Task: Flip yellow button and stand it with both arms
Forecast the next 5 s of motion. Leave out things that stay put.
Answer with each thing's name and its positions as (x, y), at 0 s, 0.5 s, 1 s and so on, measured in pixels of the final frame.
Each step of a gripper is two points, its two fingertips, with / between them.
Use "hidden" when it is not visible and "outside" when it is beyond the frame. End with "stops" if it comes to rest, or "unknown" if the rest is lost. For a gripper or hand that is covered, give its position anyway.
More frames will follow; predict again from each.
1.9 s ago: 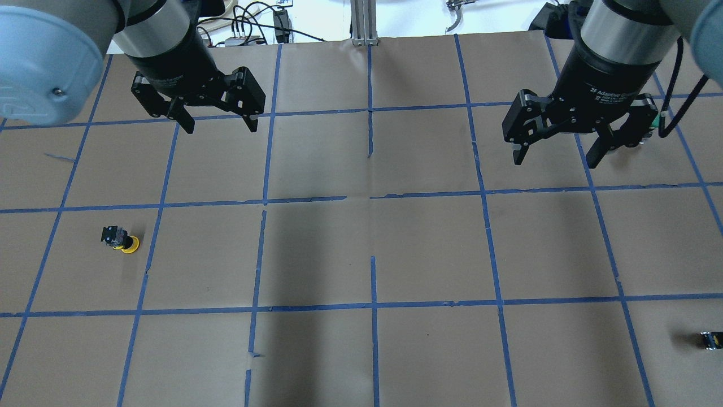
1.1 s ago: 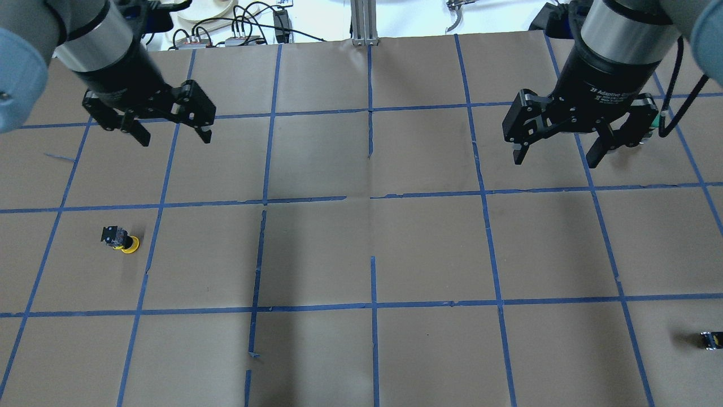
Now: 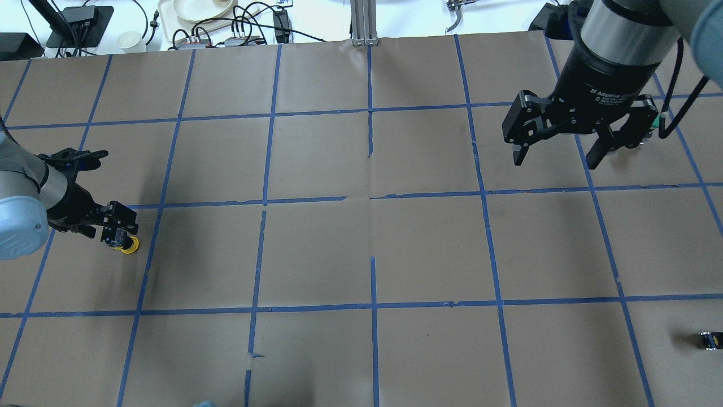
yellow push button: (120, 240) (122, 239) (140, 231) (217, 192) (342, 163) (431, 143) (441, 130) (439, 124) stops
robot's left gripper: (94, 233)/(134, 229) (104, 236)/(133, 233) (125, 227)/(137, 225) (203, 189)/(211, 185) (331, 164)/(335, 157) (419, 148)/(417, 138) (433, 136)/(430, 125) (430, 129)/(426, 118) stops
robot's right gripper: (519, 160)/(587, 164) (519, 160)/(587, 164) (519, 160)/(586, 164) (523, 151)/(588, 163) (493, 113)/(544, 152) (460, 89)/(499, 139) (457, 83)/(494, 137) (458, 88)/(496, 145) (449, 86)/(485, 145) (449, 85)/(481, 141) (451, 107)/(467, 134)

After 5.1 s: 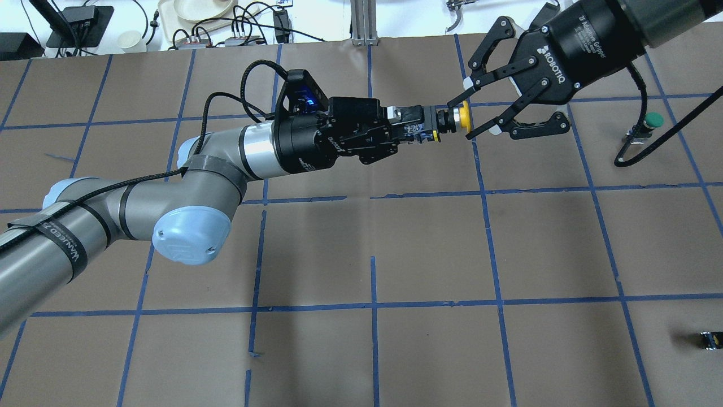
yellow push button: (437, 122) (443, 122) (484, 122) (583, 151) (661, 178) (685, 195) (686, 206) (682, 209) (679, 219) (675, 223) (673, 223)
robot's left gripper: (428, 126)/(424, 114) (426, 133)/(418, 105) (420, 126)/(419, 81) (384, 89)/(415, 43) (300, 93)/(347, 59) (201, 117)/(256, 107) (170, 120)/(227, 114) (165, 126)/(223, 120) stops
robot's right gripper: (451, 108)/(467, 134) (452, 106)/(468, 133) (495, 104)/(514, 127) (588, 133)/(613, 145) (663, 159)/(686, 158) (688, 182)/(710, 176) (682, 195)/(703, 187) (680, 198)/(700, 191) (675, 210)/(694, 204) stops

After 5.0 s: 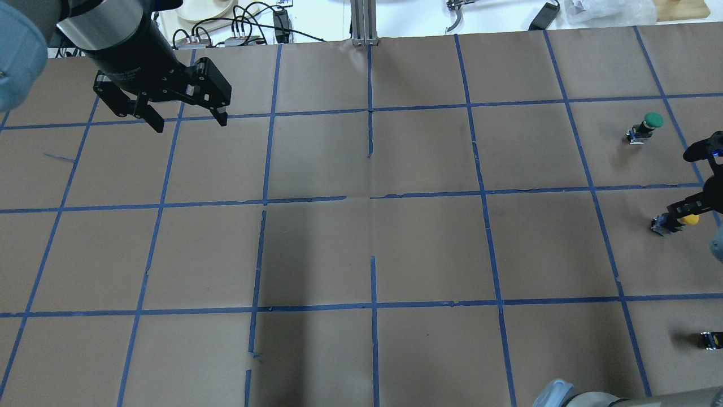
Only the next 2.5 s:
robot's right gripper: (673, 213)/(694, 206) (663, 219)/(707, 206) (672, 210)/(721, 204) (634, 172)/(694, 178) (529, 177)/(596, 182) (523, 186)/(589, 190)

